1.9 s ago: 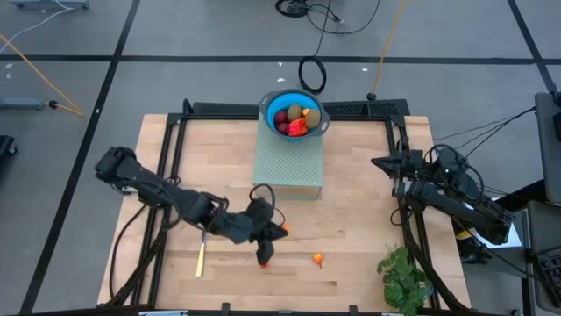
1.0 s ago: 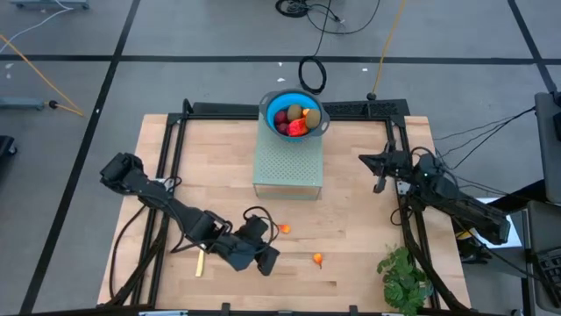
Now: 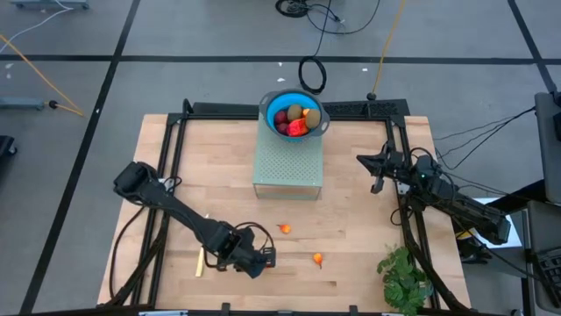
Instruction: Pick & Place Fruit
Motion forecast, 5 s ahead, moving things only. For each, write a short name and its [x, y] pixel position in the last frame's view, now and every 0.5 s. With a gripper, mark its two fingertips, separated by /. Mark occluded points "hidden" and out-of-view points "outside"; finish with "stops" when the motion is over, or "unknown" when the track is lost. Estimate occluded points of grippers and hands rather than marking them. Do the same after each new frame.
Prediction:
small orange pepper: [264, 263] hidden hidden hidden hidden hidden hidden hidden hidden hidden [286, 236]
robot's left gripper: [258, 268]/[259, 268] [260, 264]/[262, 264] [261, 261]/[265, 260] [257, 259]/[272, 257] [258, 266]/[275, 264] [258, 265]/[274, 263] [257, 266]/[272, 265] [259, 264]/[267, 264] [261, 266]/[268, 266] [280, 248]/[285, 249] [287, 239]/[291, 242]

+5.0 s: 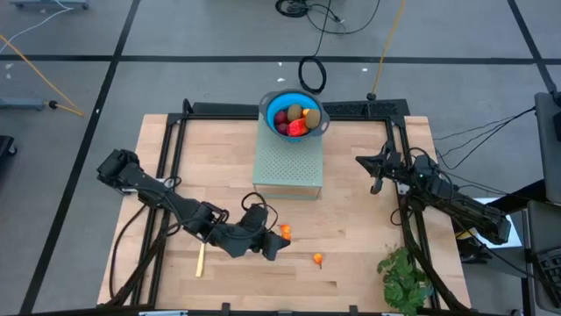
small orange pepper: [286, 236] [287, 226] [289, 198] [289, 164] [289, 130] [288, 96] [287, 106] [285, 114] [285, 115] hidden hidden
robot's left gripper: [287, 239]/[291, 242] [288, 225]/[291, 232] [291, 194]/[293, 203] [290, 152]/[293, 159] [290, 111]/[295, 118] [287, 94]/[292, 99] [285, 103]/[290, 108] [283, 113]/[287, 118] [284, 113]/[288, 118] [281, 113]/[287, 122] [289, 96]/[296, 107]

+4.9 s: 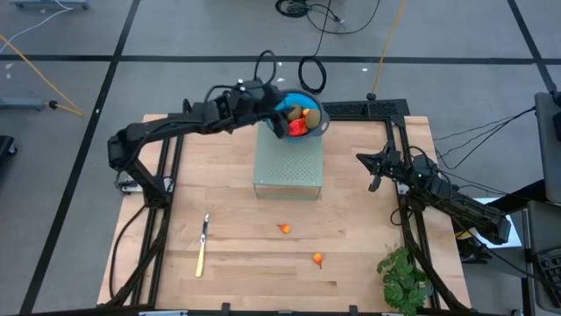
robot's left gripper: [287, 95]/[294, 106] [293, 129]/[298, 143] [295, 174]/[300, 188] [295, 202]/[303, 209] [286, 221]/[296, 225] [279, 220]/[291, 219] [281, 234]/[293, 228] stops

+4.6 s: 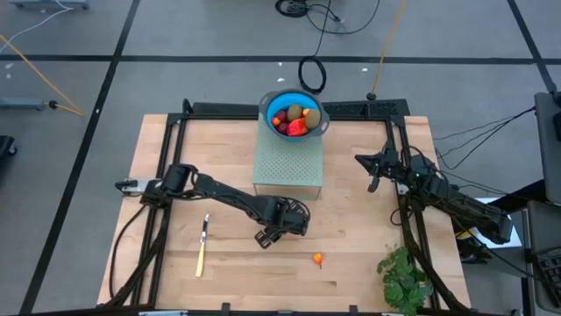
small orange pepper: hidden hidden hidden hidden hidden [338, 225] [343, 219] [347, 210] [349, 202] [350, 202] [350, 222]
robot's left gripper: [281, 232]/[290, 224] [282, 233]/[291, 225] [282, 232]/[291, 225] [284, 230]/[289, 226] [306, 225]/[312, 222] [342, 226]/[346, 228] [346, 219]/[349, 225] [349, 205]/[351, 213] [352, 199]/[354, 208] [355, 195]/[357, 205] [352, 225]/[349, 236]

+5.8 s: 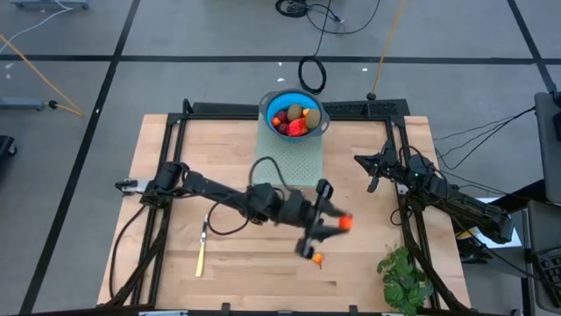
small orange pepper: [345, 222] [345, 186] [315, 147] [290, 112] [285, 100] [284, 98] [285, 103] [287, 108] [288, 114] [288, 118] [288, 118]
robot's left gripper: [348, 223]/[344, 234] [349, 183]/[353, 191] [305, 146]/[310, 153] [290, 107]/[295, 113] [283, 92]/[288, 98] [292, 106]/[296, 112] [289, 110]/[293, 115] [287, 111]/[291, 115] [284, 107]/[291, 114] [281, 102]/[291, 112] [279, 100]/[289, 109]

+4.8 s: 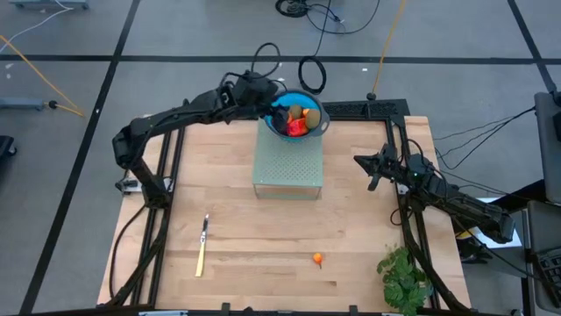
robot's left gripper: [279, 98]/[289, 107] [281, 107]/[291, 118] [283, 123]/[291, 136] [280, 139]/[287, 152] [284, 156]/[286, 161] [289, 180]/[289, 181] [288, 193]/[288, 193] [271, 195]/[272, 195] [248, 192]/[248, 192] [232, 190]/[232, 190] [224, 188]/[224, 188]
robot's right gripper: [353, 161]/[353, 160] [353, 161]/[353, 160] [351, 165]/[351, 165] [351, 168]/[351, 167] [350, 177]/[350, 177] [350, 185]/[350, 185] [348, 191]/[348, 191] [340, 189]/[340, 189] [324, 201]/[324, 201] [310, 222]/[310, 222] [302, 239]/[302, 239]

